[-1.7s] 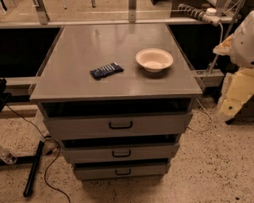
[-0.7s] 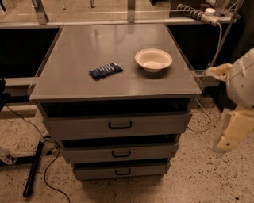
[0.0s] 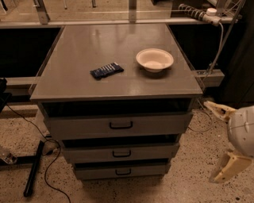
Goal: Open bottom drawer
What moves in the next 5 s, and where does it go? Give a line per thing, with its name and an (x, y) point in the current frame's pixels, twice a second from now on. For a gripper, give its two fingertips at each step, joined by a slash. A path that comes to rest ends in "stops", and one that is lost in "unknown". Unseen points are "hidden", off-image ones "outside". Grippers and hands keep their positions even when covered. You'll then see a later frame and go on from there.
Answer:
robot gripper with yellow fingers: (204, 103)/(214, 181) (201, 106)/(211, 181) (198, 110)/(207, 181) (196, 115)/(203, 182) (195, 125)/(197, 185) (192, 127)/(194, 186) (189, 136)/(188, 190) (187, 147)/(183, 196) (184, 152)/(179, 199) (180, 155)/(176, 200) (176, 157)/(173, 201)

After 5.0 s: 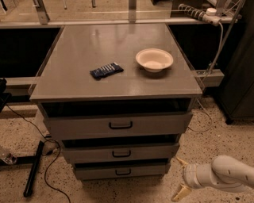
robot gripper with yellow fingers: (176, 157)/(173, 201) (174, 159)/(171, 201) (171, 161)/(169, 201) (165, 160)/(166, 201) (160, 159)/(161, 198) (158, 159)/(159, 197) (158, 161)/(160, 198) (158, 162)/(159, 199) (156, 161)/(157, 196) (155, 159)/(155, 192) (155, 158)/(154, 189)

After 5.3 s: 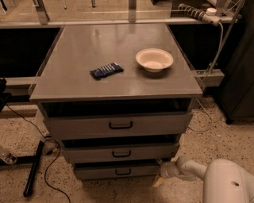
gray drawer with black handle: (122, 171) (122, 171) (122, 172) (122, 173) (122, 174) (122, 174) (122, 174) (122, 174) (122, 175) (122, 177) (122, 178)
robot gripper with yellow fingers: (156, 158)/(154, 186) (155, 158)/(152, 185) (154, 160)/(151, 178) (152, 164)/(151, 175) (152, 165)/(152, 176) (152, 165)/(151, 176) (152, 165)/(151, 176) (154, 163)/(152, 180) (155, 166)/(153, 182) (154, 170)/(153, 183) (154, 174)/(154, 184)

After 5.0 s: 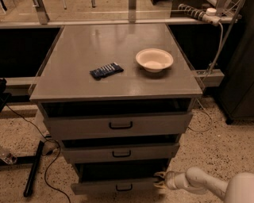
gray drawer with black handle: (122, 178) (122, 180) (123, 181) (123, 181) (123, 180) (123, 182) (123, 184) stops
robot gripper with yellow fingers: (154, 174)/(154, 184) (155, 179)/(155, 188) (156, 181)/(155, 190) (157, 179)/(158, 193) (163, 174)/(166, 201) (161, 180)/(161, 197) (162, 190)/(161, 199) (163, 192)/(162, 200) (164, 196)/(163, 201) (163, 195)/(163, 201) (163, 191)/(163, 201)

